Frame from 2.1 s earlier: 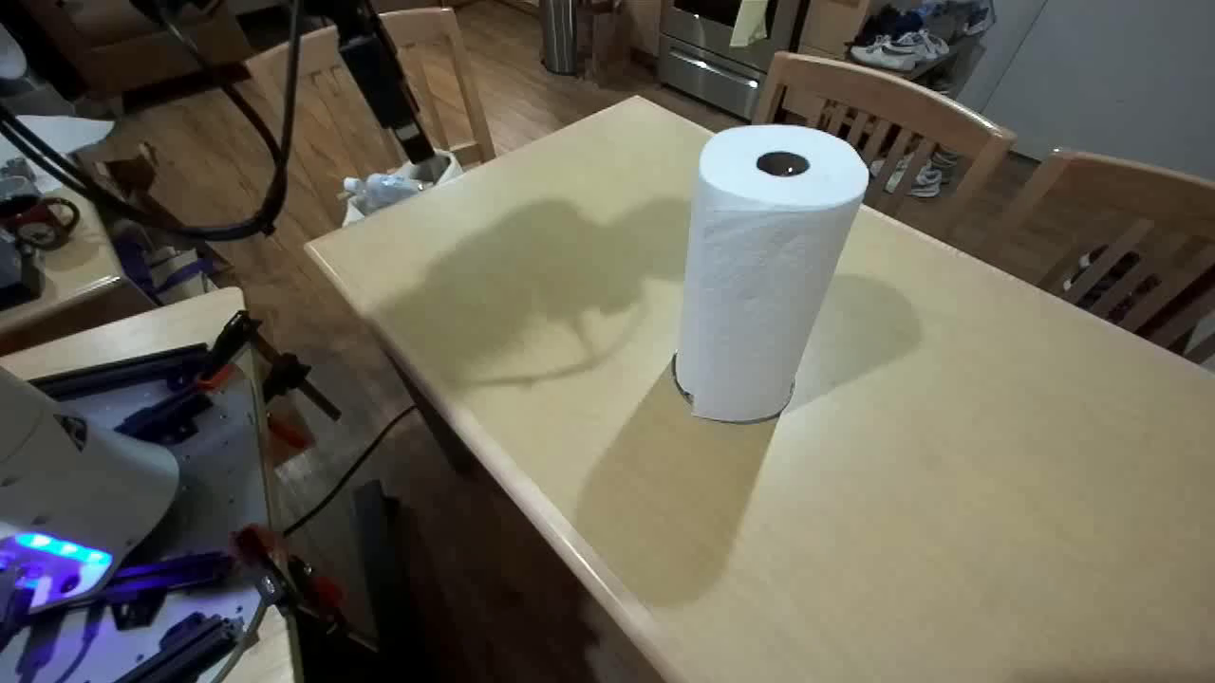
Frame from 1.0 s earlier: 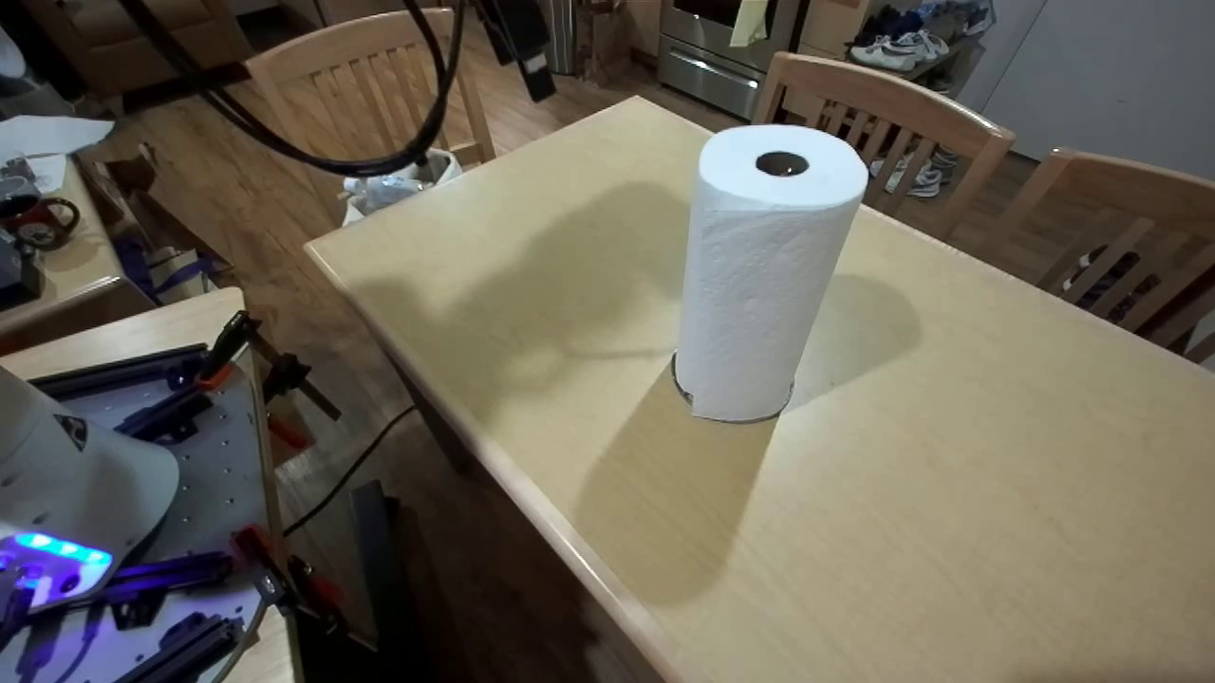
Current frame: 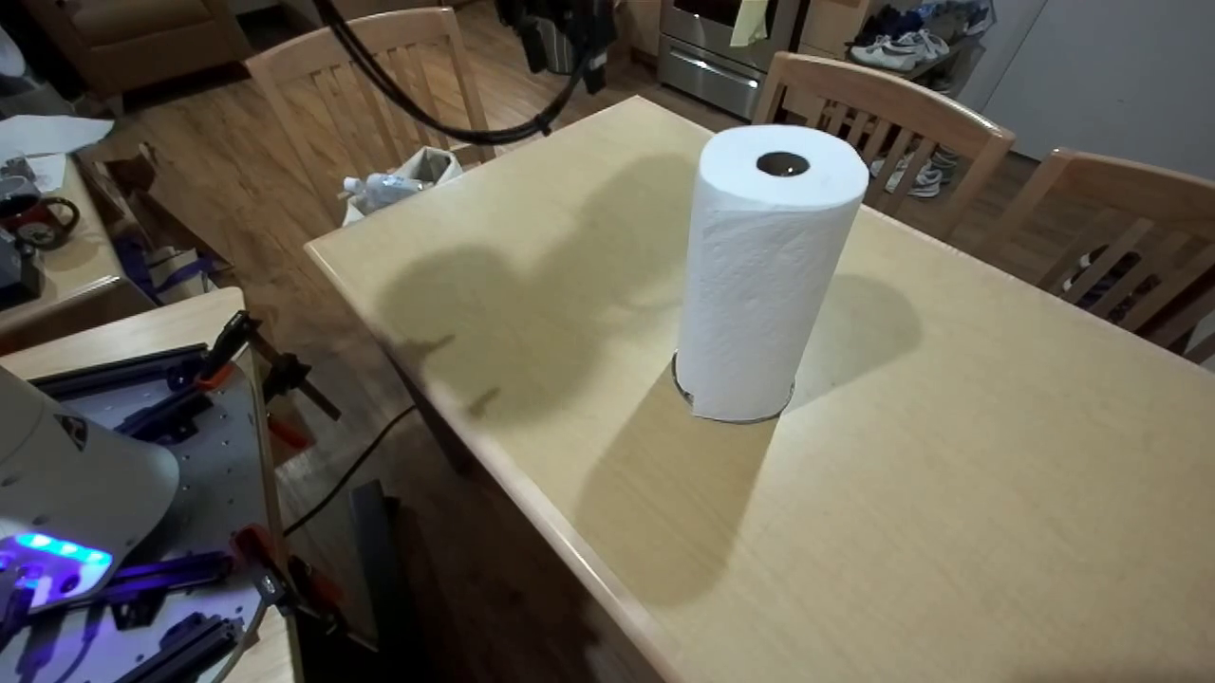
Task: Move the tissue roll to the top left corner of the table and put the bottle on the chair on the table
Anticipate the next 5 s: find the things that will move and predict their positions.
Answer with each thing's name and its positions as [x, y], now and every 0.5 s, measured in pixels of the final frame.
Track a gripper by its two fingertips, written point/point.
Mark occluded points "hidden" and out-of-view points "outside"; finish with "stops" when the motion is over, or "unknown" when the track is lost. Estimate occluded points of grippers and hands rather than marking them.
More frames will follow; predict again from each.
gripper: [596, 89]/[545, 70] [644, 74]/[590, 70] [627, 38]/[578, 53] [595, 91]/[550, 75] [597, 83]/[551, 67] [597, 84]/[551, 68] outside [603, 13]/outside [628, 97]/[557, 25] [636, 132]/[559, 75] [673, 149]/[587, 109]

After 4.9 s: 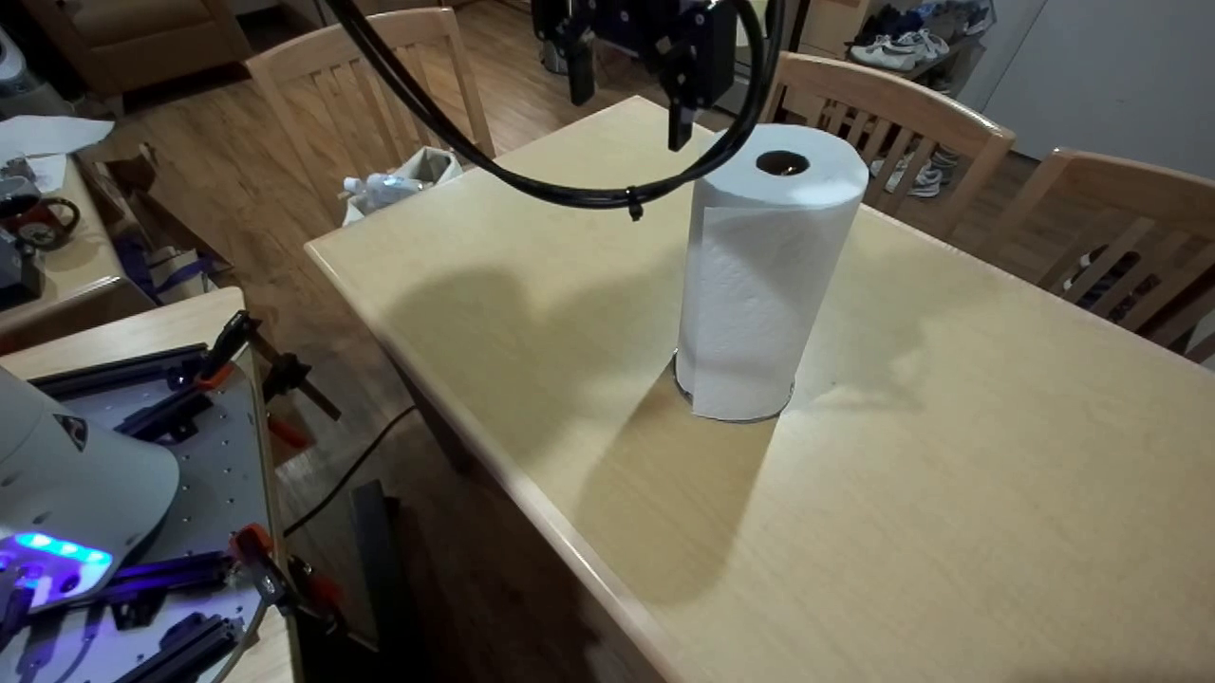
gripper: [675, 144]/[588, 104] [694, 132]/[605, 98] [707, 145]/[616, 119] [732, 152]/[636, 140] [752, 181]/[653, 173] [759, 158]/[660, 155] [755, 149]/[656, 152] [764, 176]/[664, 175] [758, 177]/[694, 176] [756, 178]/[687, 177] [761, 184]/[665, 182]

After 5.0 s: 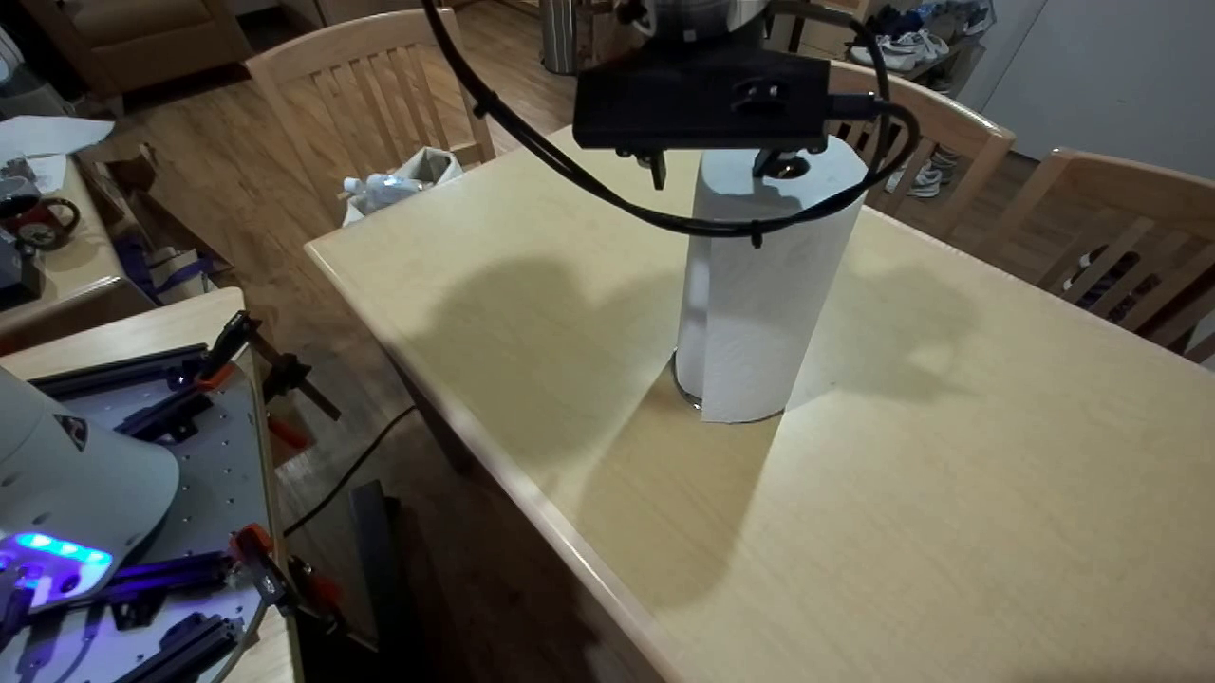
white paper towel roll: [759, 271] [764, 269] [778, 266] [778, 265] [778, 264] [778, 264] [771, 264] [742, 255] [707, 237] [652, 188] [612, 140]
gripper: [761, 184]/[665, 182] [764, 174]/[667, 175] [775, 159]/[676, 167] [802, 131]/[698, 147] [793, 156]/[694, 168] [798, 160]/[699, 170] [766, 182]/[693, 185] [727, 182]/[685, 181] [692, 169]/[657, 165] [632, 118]/[601, 117] [584, 70]/[556, 72]

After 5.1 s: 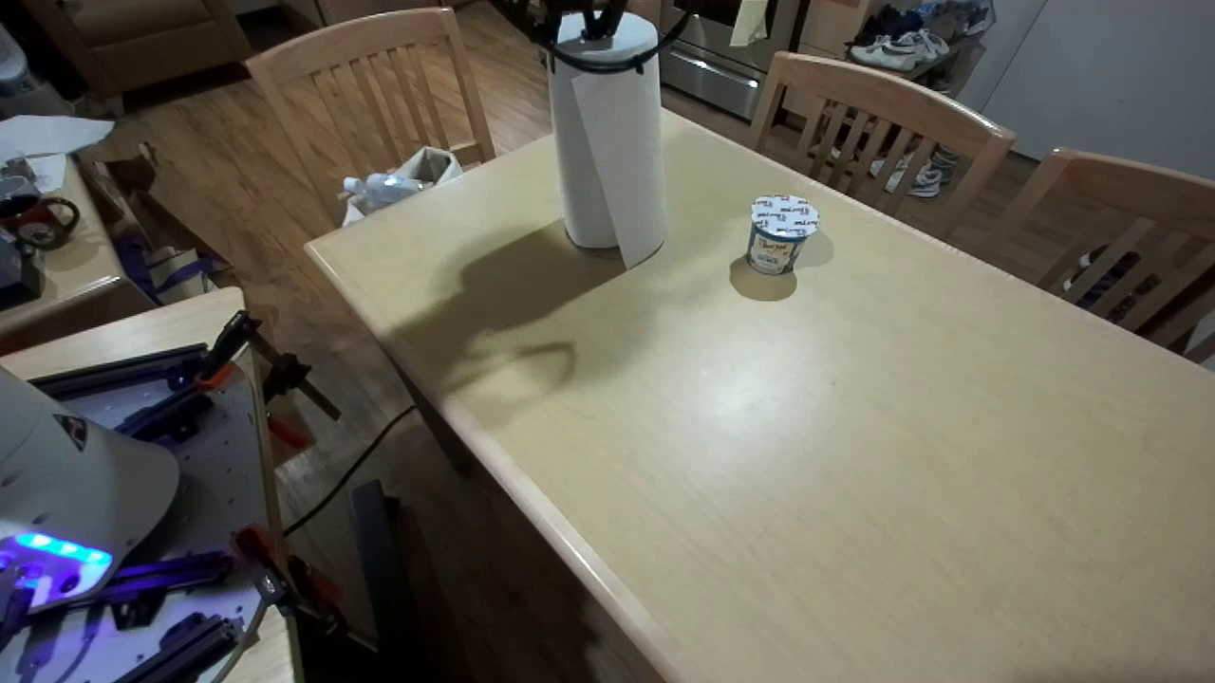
white paper towel roll: [609, 137] [611, 119] [619, 103] [633, 95] [650, 94] stops
gripper: [584, 67]/[556, 70] [588, 51]/[564, 57] [597, 37]/[574, 44] [616, 29]/[587, 40] [642, 30]/[591, 51] [651, 12]/[600, 37] outside outside outside outside outside

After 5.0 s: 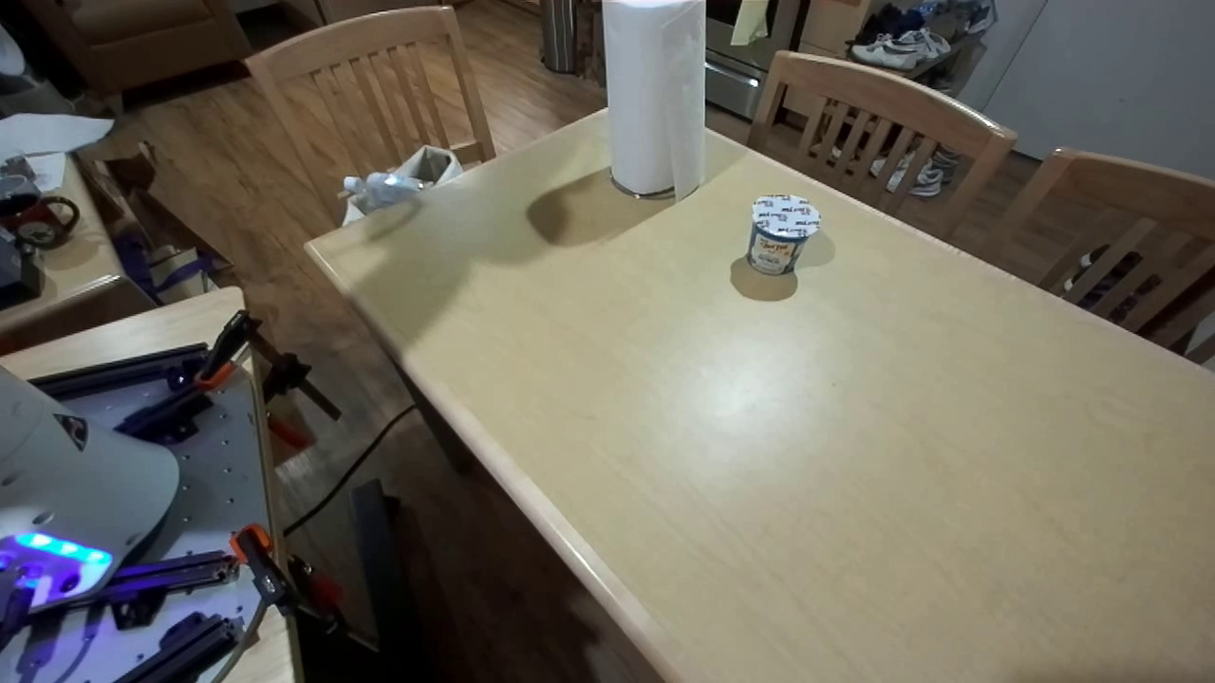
gripper: outside outside outside [392, 14]/[337, 26] [365, 48]/[308, 55] [368, 95]/[313, 98] [360, 116]/[306, 119] [343, 125]/[292, 129] [344, 127]/[298, 133] [352, 131]/[317, 144] [379, 148]/[348, 165]

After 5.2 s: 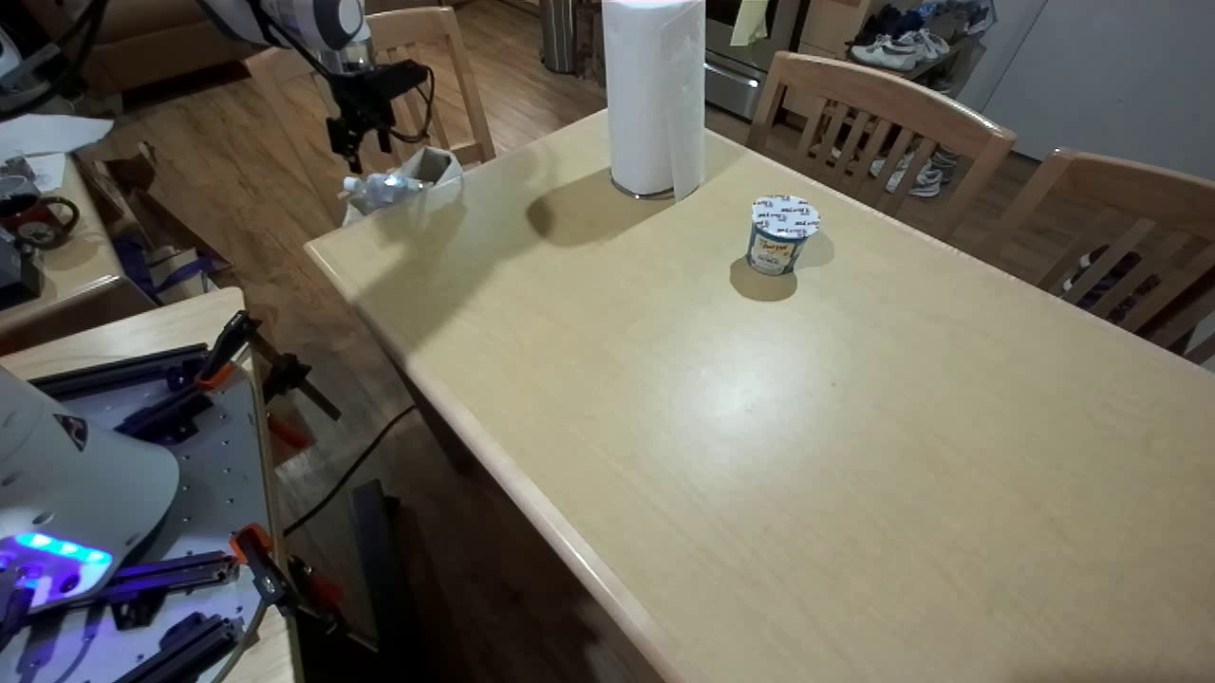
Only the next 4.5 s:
clear plastic water bottle: [389, 192] [389, 192] [389, 192] [389, 192] [389, 192] [389, 192] [390, 193] [390, 179] [389, 156] [387, 137]
gripper: [386, 152]/[358, 171] [371, 147]/[356, 169] [366, 157]/[353, 178] [372, 169]/[358, 190] [385, 166]/[375, 188] [409, 171]/[396, 194] [423, 183]/[406, 205] [417, 192]/[403, 208] [413, 180]/[401, 193] [402, 118]/[389, 134]

